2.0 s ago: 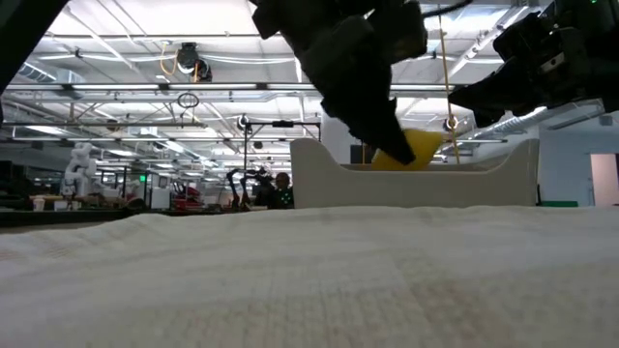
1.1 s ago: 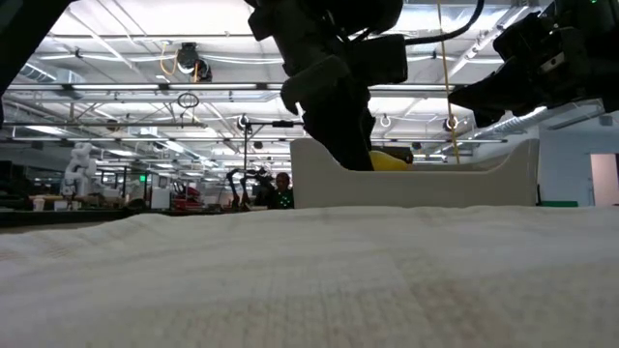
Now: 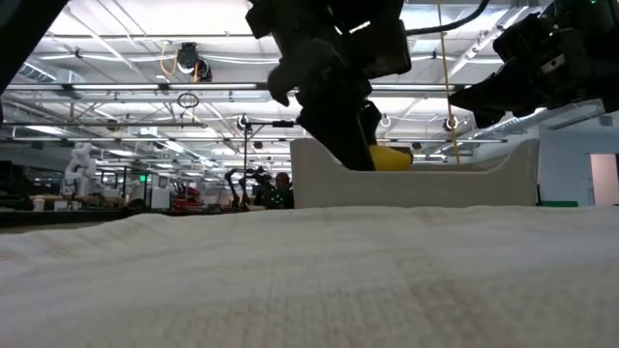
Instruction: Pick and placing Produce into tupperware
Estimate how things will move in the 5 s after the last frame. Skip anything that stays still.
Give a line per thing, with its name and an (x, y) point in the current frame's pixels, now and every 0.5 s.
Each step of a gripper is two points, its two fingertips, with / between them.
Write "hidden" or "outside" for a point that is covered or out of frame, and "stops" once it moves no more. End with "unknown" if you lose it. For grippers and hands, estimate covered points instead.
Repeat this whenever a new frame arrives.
robot's left gripper: (385, 182)/(376, 181) (378, 187)/(371, 186) (374, 192)/(368, 193) (371, 208)/(363, 211) (369, 209)/(360, 212) (374, 183)/(363, 185) (384, 128)/(380, 127) (362, 75)/(362, 75) outside (280, 13)/(280, 13) (226, 30)/(226, 30)
robot's right gripper: (449, 100)/(449, 100) (449, 100)/(449, 100) (449, 100)/(449, 100) (449, 101)/(449, 101) (449, 102)/(449, 102) (449, 102)/(449, 102) (449, 102)/(449, 102) (449, 101)/(449, 101) (450, 85)/(450, 85) (450, 72)/(450, 72) (456, 66)/(456, 66)

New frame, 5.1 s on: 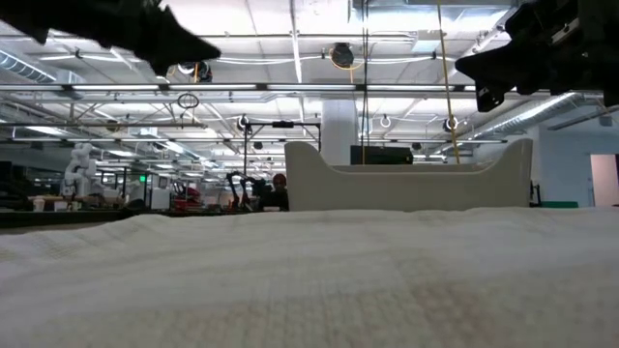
robot's left gripper: (221, 49)/(221, 49) (189, 76)/(189, 76) (157, 61)/(157, 61) (158, 71)/(158, 71) (158, 72)/(157, 72) (158, 72)/(157, 71) (156, 53)/(156, 53) (158, 61)/(157, 60) stops
robot's right gripper: (457, 65)/(457, 65) (457, 65)/(457, 65) (457, 65)/(457, 65) (457, 65)/(457, 65) (457, 65)/(457, 65) (457, 65)/(457, 65) (466, 50)/(466, 50) stops

